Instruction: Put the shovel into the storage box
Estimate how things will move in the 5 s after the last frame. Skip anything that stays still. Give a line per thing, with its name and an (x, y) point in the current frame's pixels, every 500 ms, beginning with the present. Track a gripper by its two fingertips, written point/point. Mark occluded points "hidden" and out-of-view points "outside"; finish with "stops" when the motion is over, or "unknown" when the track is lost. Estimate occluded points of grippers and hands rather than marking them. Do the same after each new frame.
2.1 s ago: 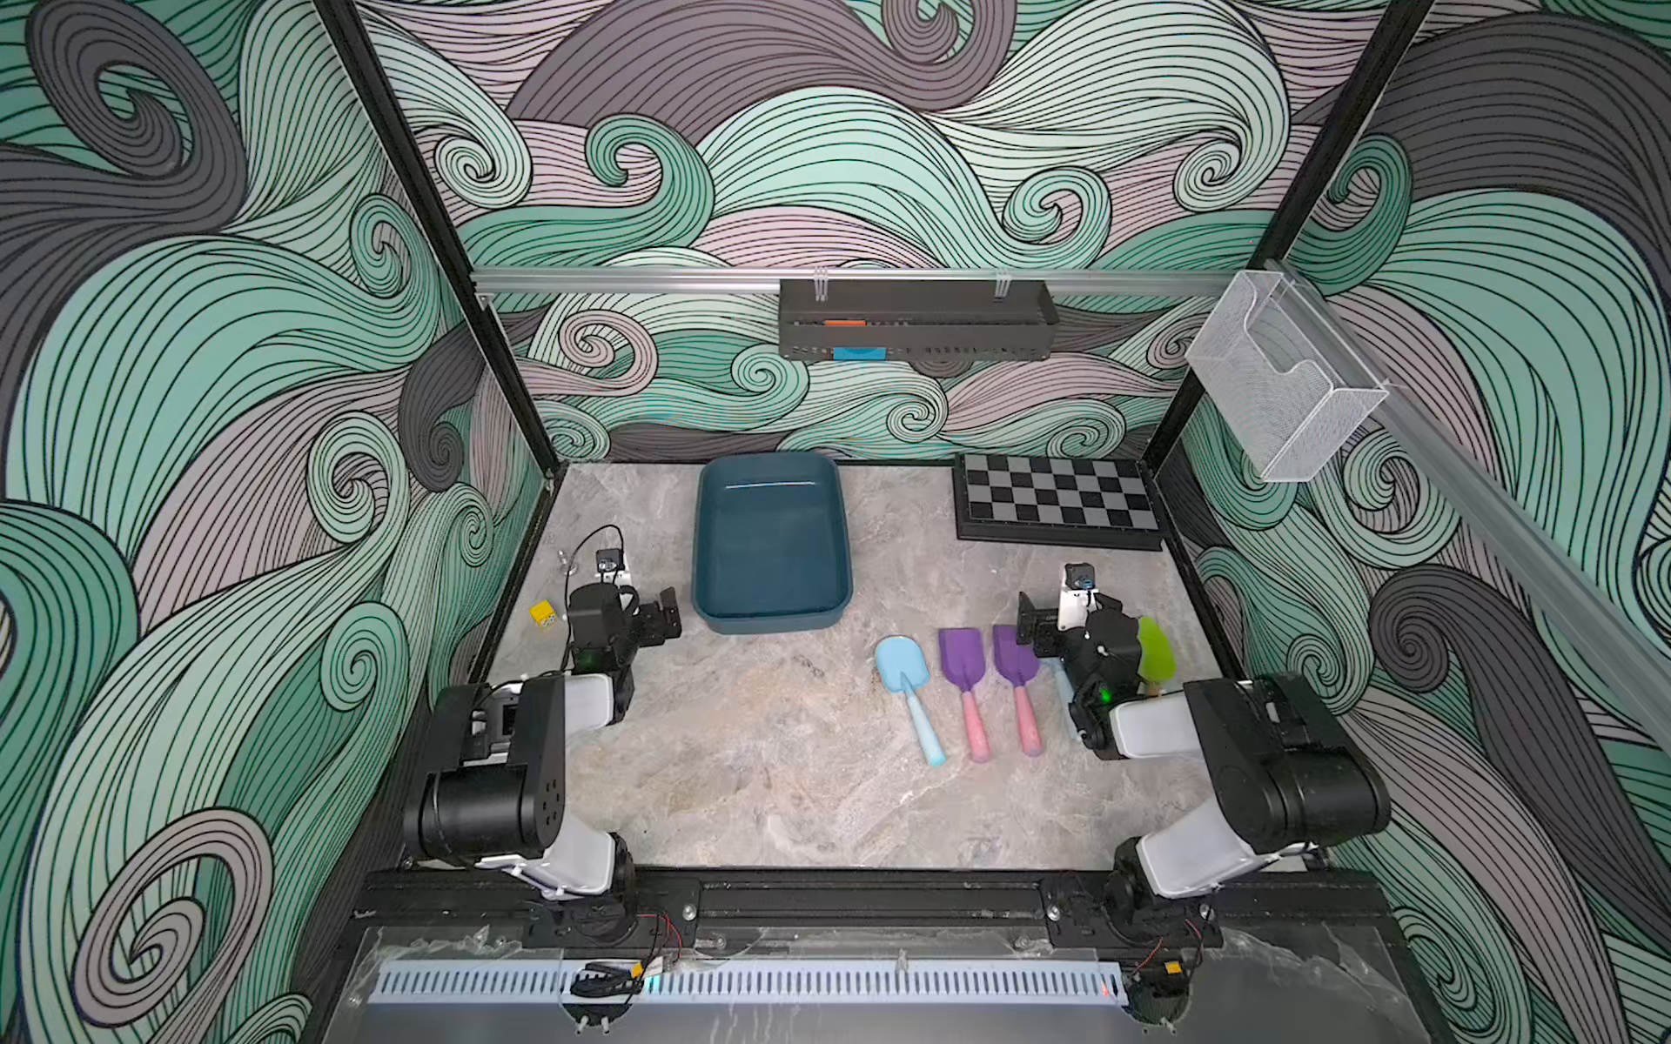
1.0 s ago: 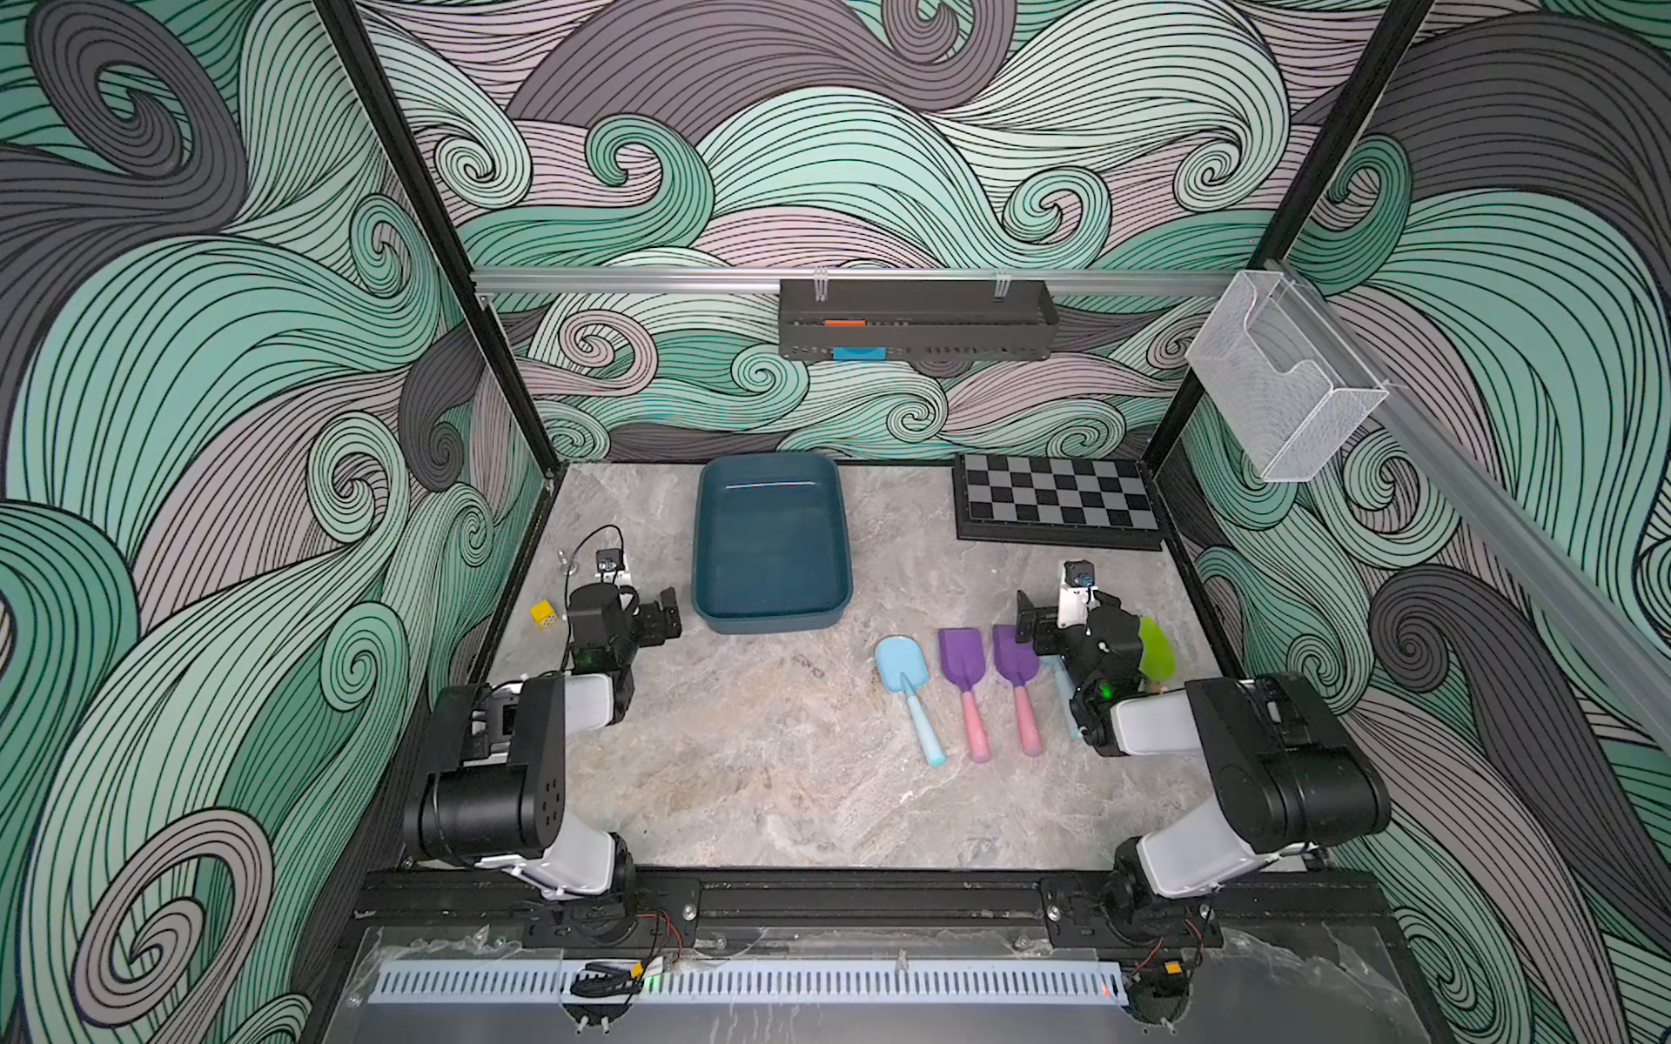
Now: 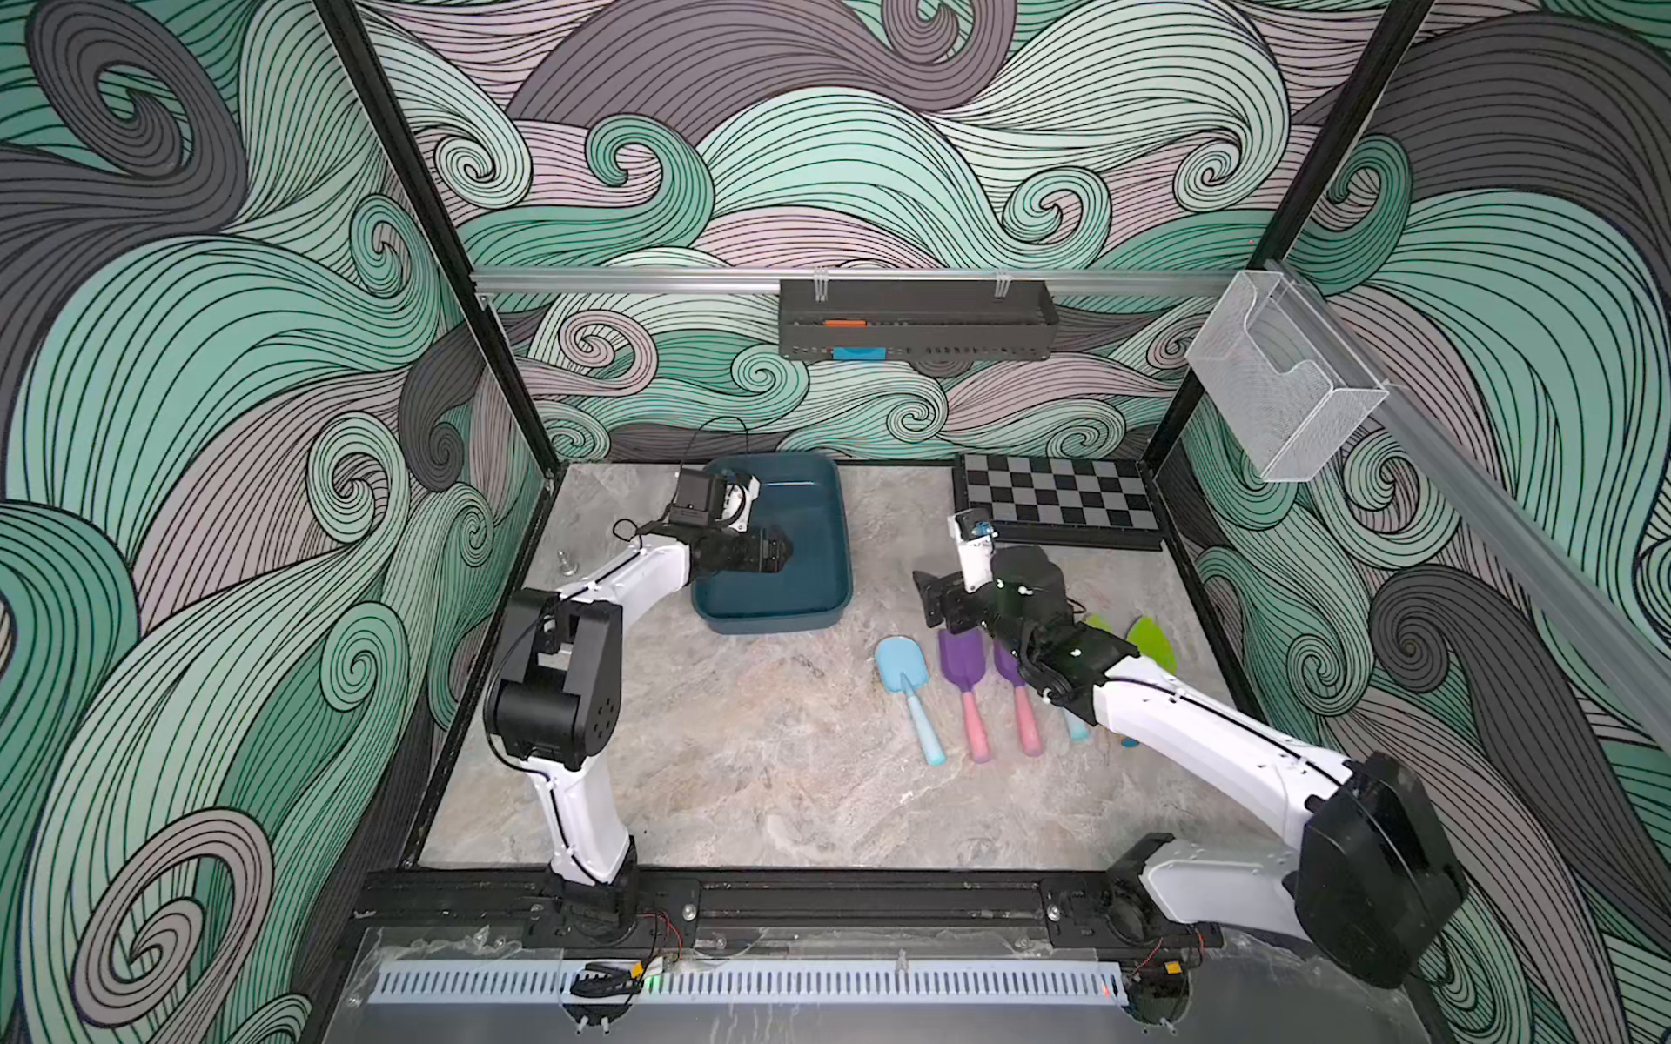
teal storage box: (773, 540) (781, 559) (792, 583) (801, 602) (806, 613) (803, 613) stops
light blue shovel: (909, 689) (909, 689) (909, 689) (909, 689) (909, 684) (909, 672) (909, 660) (900, 647) (886, 636) (872, 616) (829, 578)
left gripper: (786, 535)/(783, 566) (819, 606)/(811, 630) (832, 633)/(823, 659) (842, 635)/(832, 667) (852, 634)/(842, 668) (861, 626)/(852, 662) (869, 618)/(861, 656) (875, 613)/(867, 649) (873, 611)/(865, 638) (861, 590)/(854, 608) (827, 544)/(822, 556)
right gripper: (916, 574)/(927, 624) (902, 646)/(918, 690) (905, 681)/(920, 723) (907, 710)/(923, 752) (911, 724)/(926, 766) (916, 715)/(932, 757) (921, 705)/(937, 747) (916, 696)/(933, 738) (898, 692)/(917, 735) (890, 691)/(911, 739) (904, 690)/(927, 742)

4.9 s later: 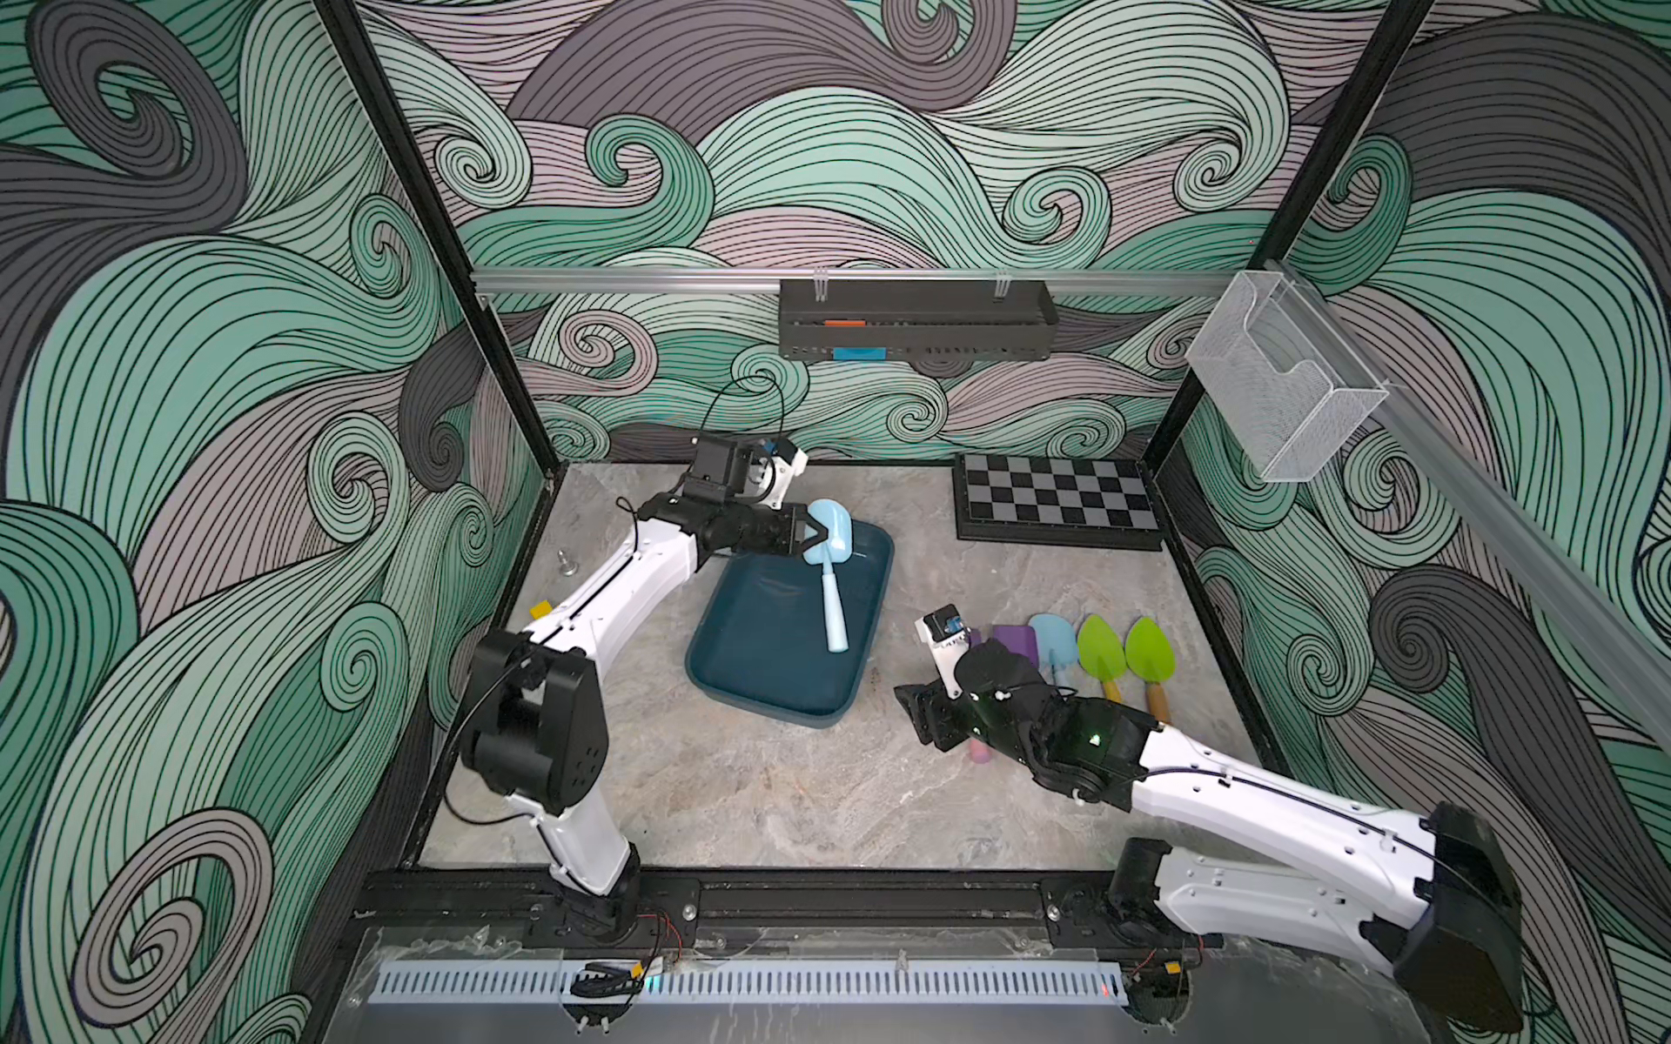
light blue shovel: (830, 564) (825, 634) (832, 640) stops
purple shovel with pink handle: (966, 684) (966, 684) (966, 684) (966, 684) (961, 671) (954, 656) (914, 626) (914, 624) (880, 578) (808, 591) (803, 623)
left gripper: (828, 530)/(822, 543) (825, 600)/(820, 608) (827, 585)/(819, 599) (830, 569)/(818, 589) (846, 580)/(834, 602) (866, 597)/(855, 620) (903, 600)/(893, 624) (910, 598)/(902, 613) (880, 543)/(874, 556) (813, 554)/(808, 565) (808, 586)/(803, 594)
right gripper: (898, 689)/(922, 741) (927, 694)/(948, 746) (936, 695)/(951, 744) (946, 697)/(955, 742) (950, 692)/(958, 734) (952, 685)/(960, 725) (916, 666)/(932, 707) (912, 670)/(928, 716) (917, 669)/(933, 718) (961, 679)/(971, 729) (976, 681)/(982, 730)

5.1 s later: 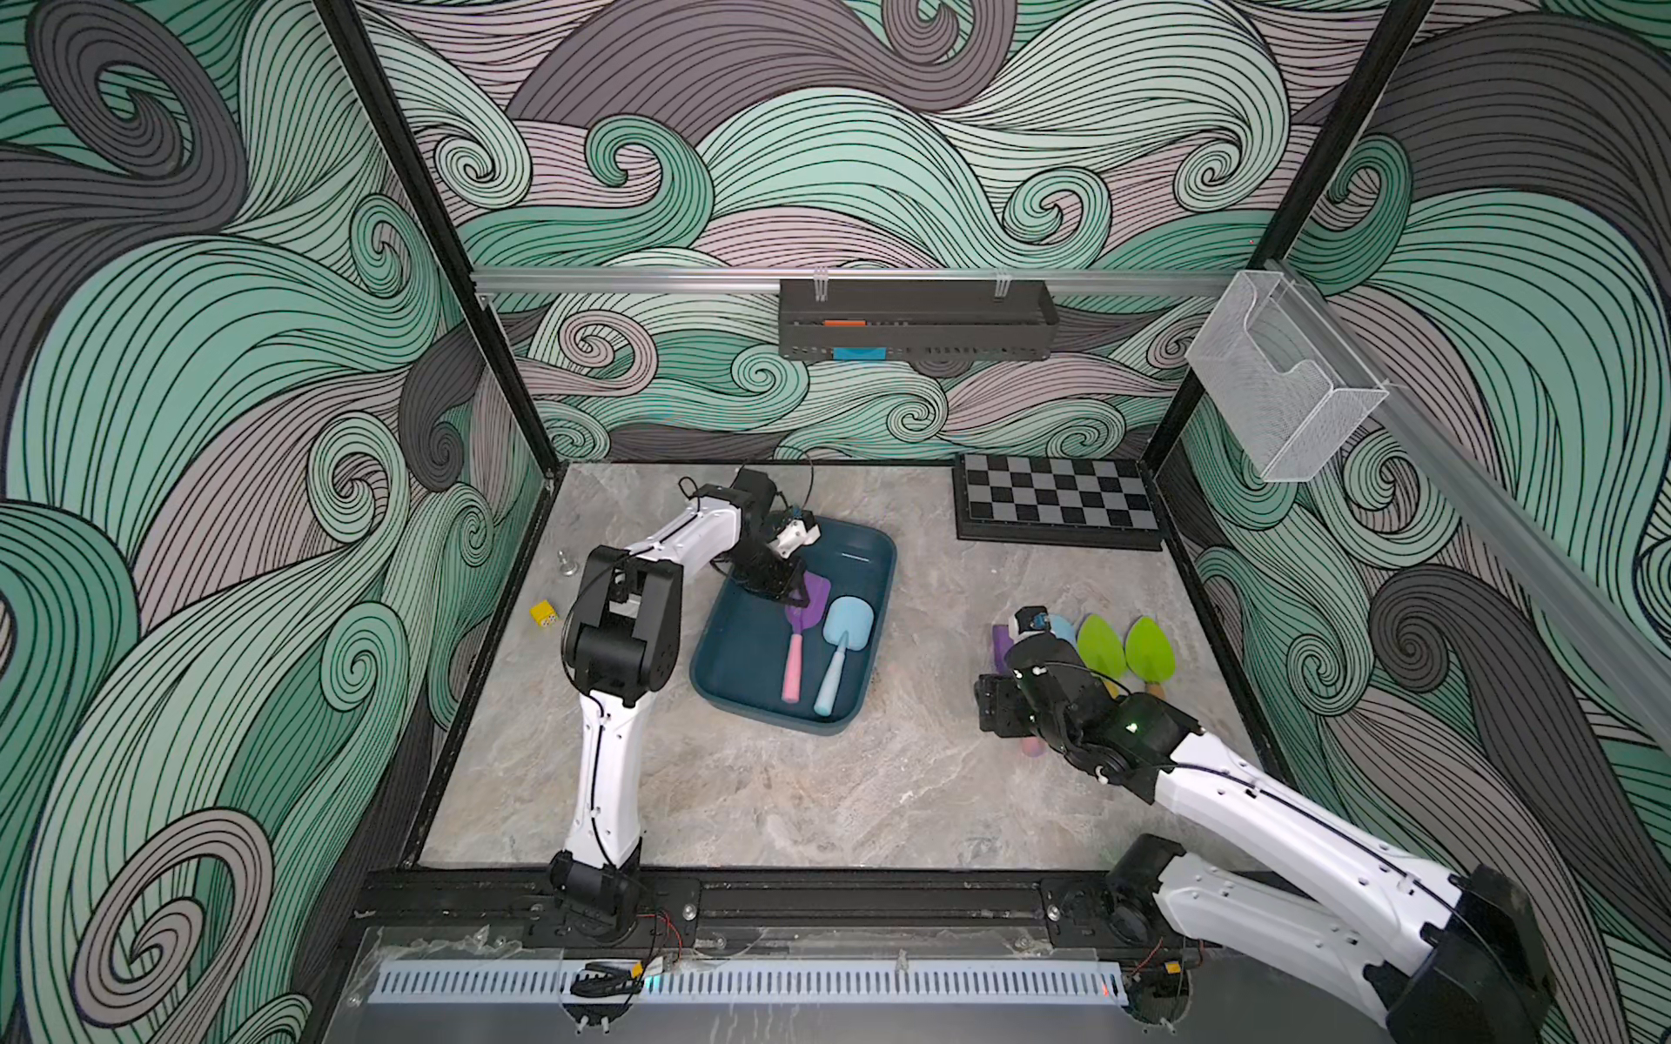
purple shovel with pink handle: (1018, 681) (1018, 681) (1018, 681) (1018, 683) (985, 666) (943, 645) (906, 637) (904, 635) (828, 565) (774, 590) (763, 613)
left gripper: (807, 592)/(802, 600) (809, 587)/(796, 603) (805, 548)/(790, 566) (806, 547)/(789, 569) (829, 557)/(812, 583) (856, 569)/(841, 598) (895, 582)/(882, 608) (895, 584)/(889, 599) (827, 518)/(821, 531) (786, 541)/(779, 550) (783, 556)/(773, 568)
right gripper: (979, 681)/(984, 731) (977, 681)/(982, 731) (1007, 681)/(1008, 720) (1007, 685)/(1015, 716) (977, 674)/(987, 705) (943, 658)/(950, 692) (906, 655)/(916, 694) (889, 653)/(906, 699) (910, 667)/(928, 716) (931, 675)/(947, 725) (955, 668)/(965, 716)

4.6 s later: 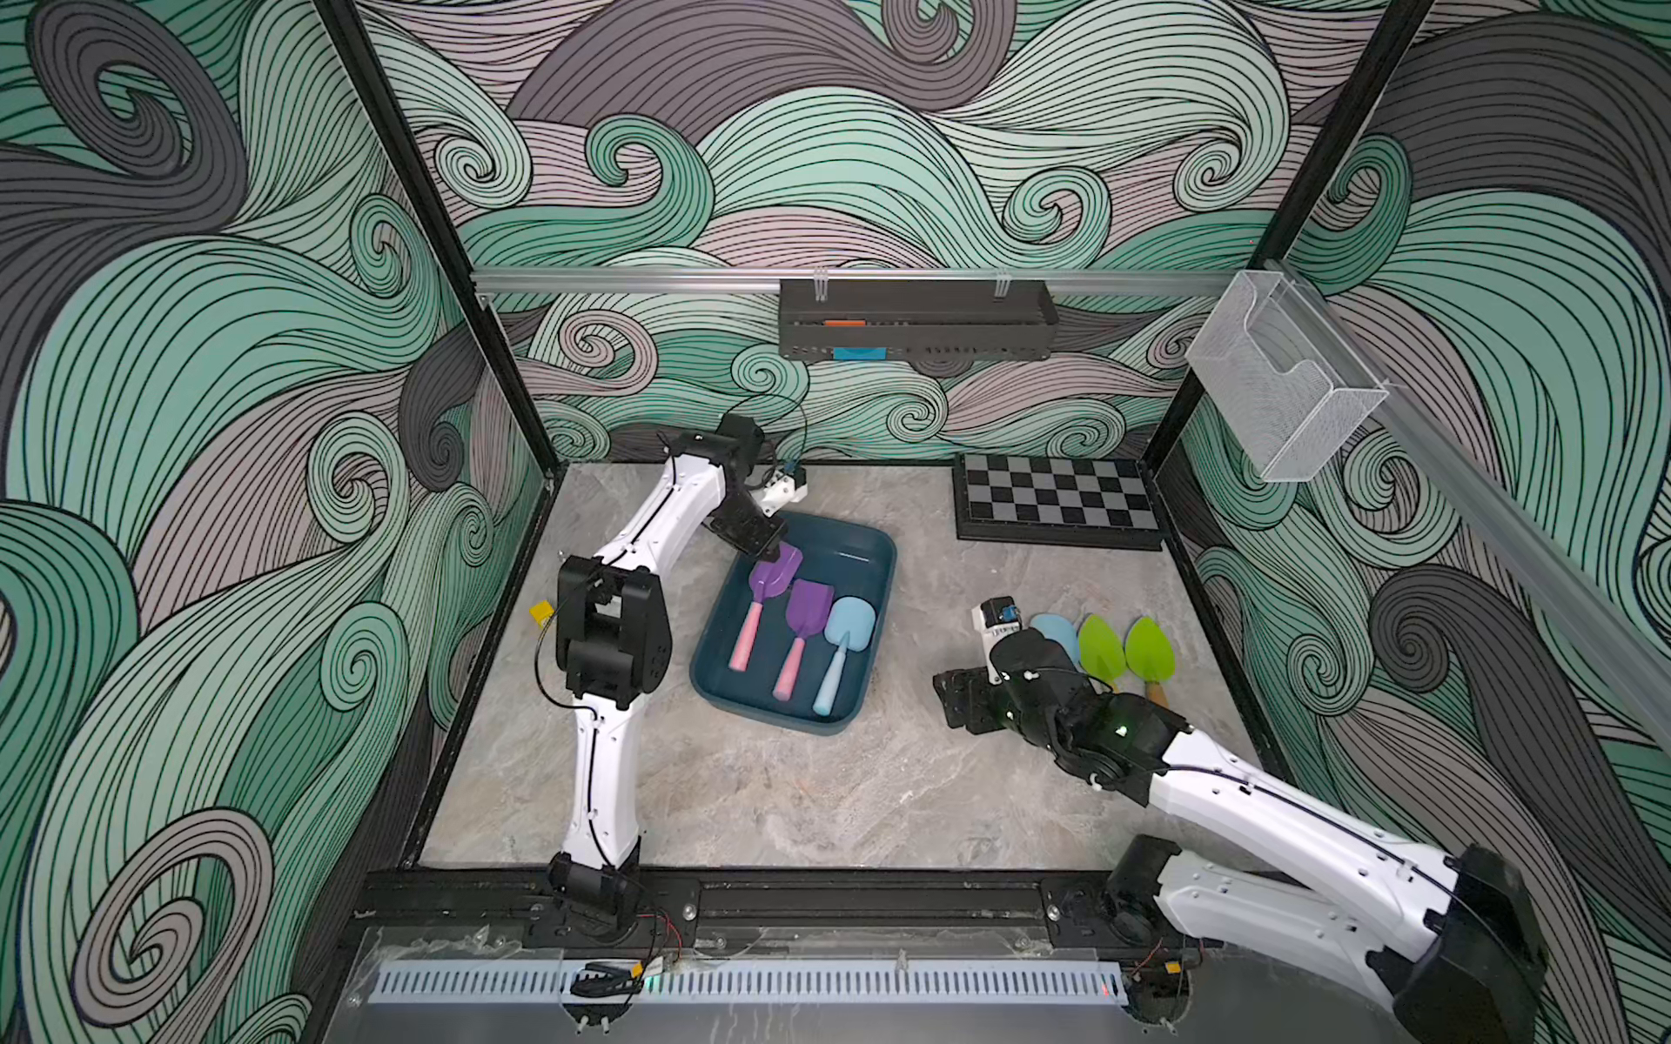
purple shovel with pink handle: (765, 600) (763, 616) (760, 631) stops
light blue shovel: (1060, 671) hidden hidden hidden (1055, 668) (1023, 652) (927, 613) (906, 621) (877, 620) (848, 619) (826, 621)
left gripper: (781, 551)/(773, 559) (783, 558)/(773, 570) (785, 565)/(773, 582) (793, 558)/(779, 577) (802, 548)/(786, 566) (828, 553)/(809, 579) (895, 574)/(880, 600) (898, 579)/(890, 592) (873, 578)/(865, 590) (848, 576)/(840, 587) (829, 577)/(820, 588)
right gripper: (935, 676)/(950, 726) (960, 667)/(968, 714) (985, 657)/(986, 702) (1016, 663)/(1014, 703) (1050, 673)/(1044, 707) (1021, 668)/(1018, 699) (930, 645)/(943, 679) (906, 658)/(924, 694) (952, 651)/(962, 692) (997, 645)/(999, 691) (1042, 637)/(1035, 686)

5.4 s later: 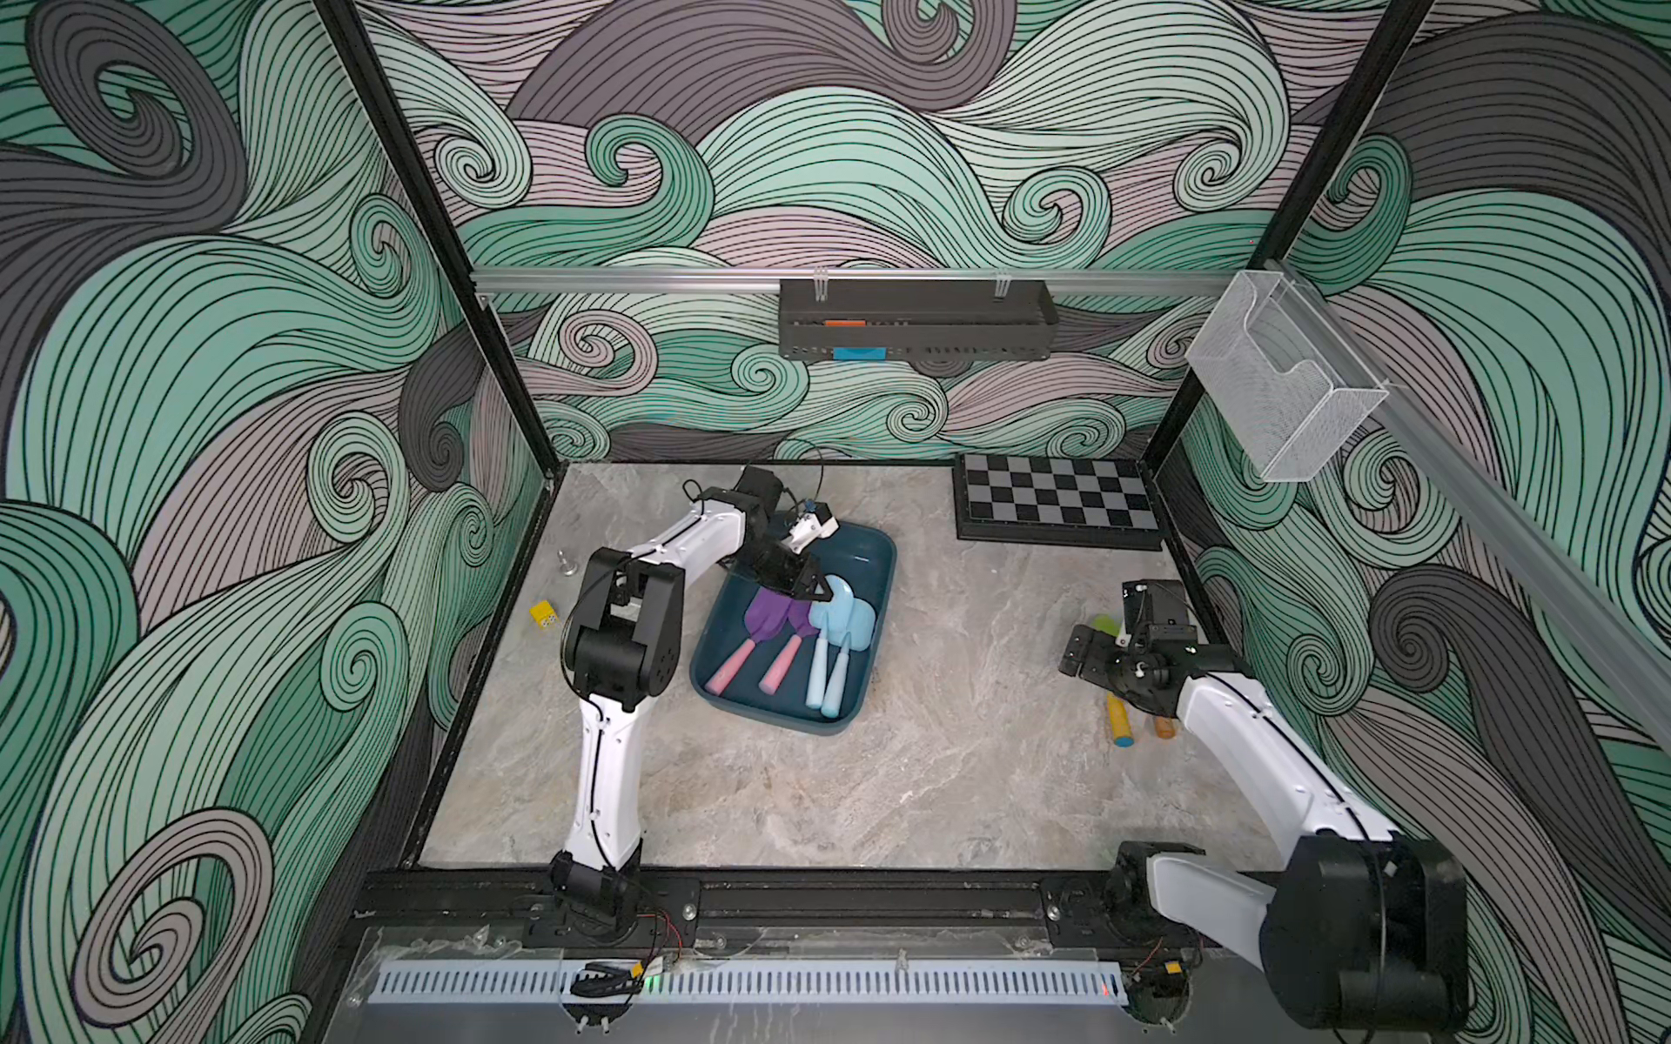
green shovel with yellow handle: (1107, 676) (1107, 676) (1102, 674) (1049, 661) (975, 643) (909, 626) (893, 599) (838, 574) (780, 608) (774, 631) (773, 642)
left gripper: (833, 590)/(822, 600) (831, 588)/(815, 600) (827, 579)/(809, 594) (830, 568)/(811, 587) (859, 570)/(843, 592) (903, 579)/(890, 606) (892, 557)/(884, 571) (843, 530)/(836, 542) (794, 563)/(786, 574) (792, 587)/(782, 599) (794, 586)/(780, 599)
right gripper: (1076, 629)/(1063, 673) (1092, 650)/(1079, 686) (1093, 662)/(1091, 693) (1043, 658)/(1049, 688) (973, 649)/(982, 680) (906, 642)/(922, 673) (916, 634)/(931, 675) (978, 625)/(985, 677) (1047, 634)/(1043, 684) (1080, 630)/(1070, 674) (1111, 629)/(1098, 666)

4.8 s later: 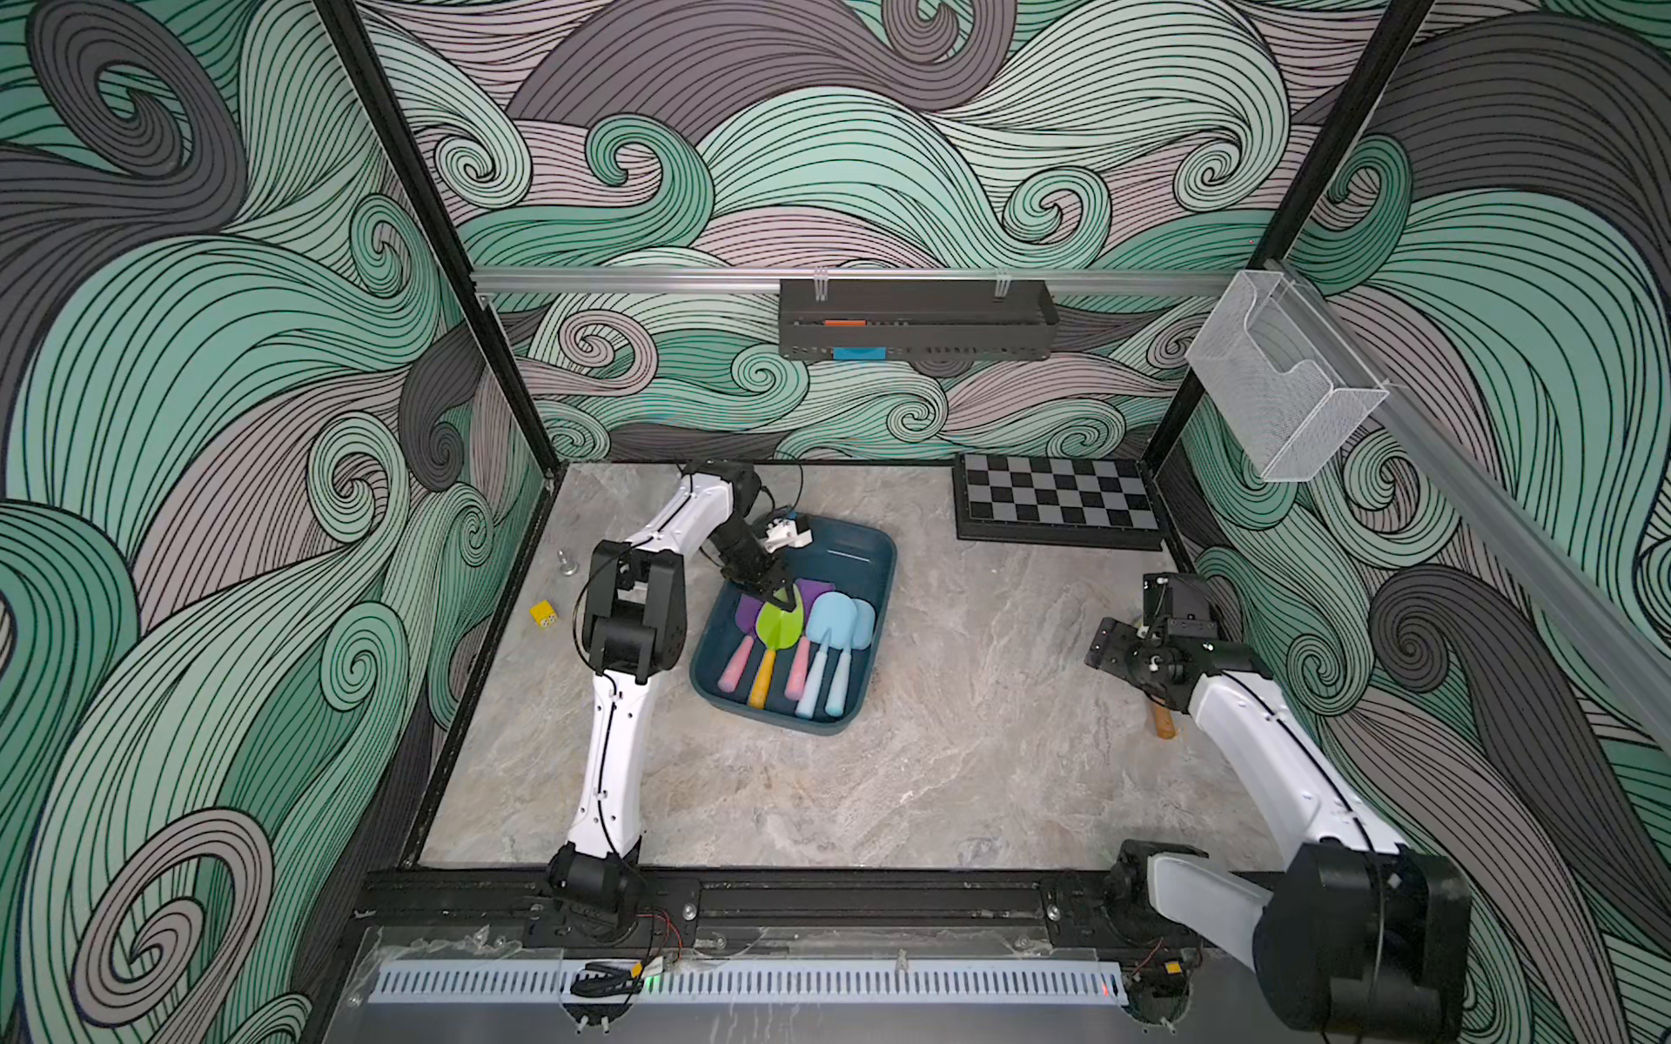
green shovel with wooden handle: (1151, 671) (1151, 671) (1149, 668) (1093, 651) (990, 641) (924, 626) (913, 622) (912, 610) (836, 587) (826, 632) (826, 653)
left gripper: (794, 595)/(781, 608) (794, 571)/(778, 586) (796, 566)/(780, 584) (811, 549)/(795, 568) (872, 555)/(857, 577) (897, 558)/(882, 583) (914, 575)/(901, 593) (914, 568)/(903, 582) (845, 550)/(837, 561) (842, 594)/(832, 604) (844, 608)/(829, 618)
right gripper: (1102, 624)/(1089, 663) (1124, 637)/(1111, 669) (1125, 659)/(1134, 690) (1079, 651)/(1087, 679) (984, 655)/(996, 686) (922, 649)/(937, 684) (909, 644)/(926, 685) (900, 642)/(920, 688) (929, 661)/(948, 710) (942, 672)/(958, 721) (940, 673)/(958, 723)

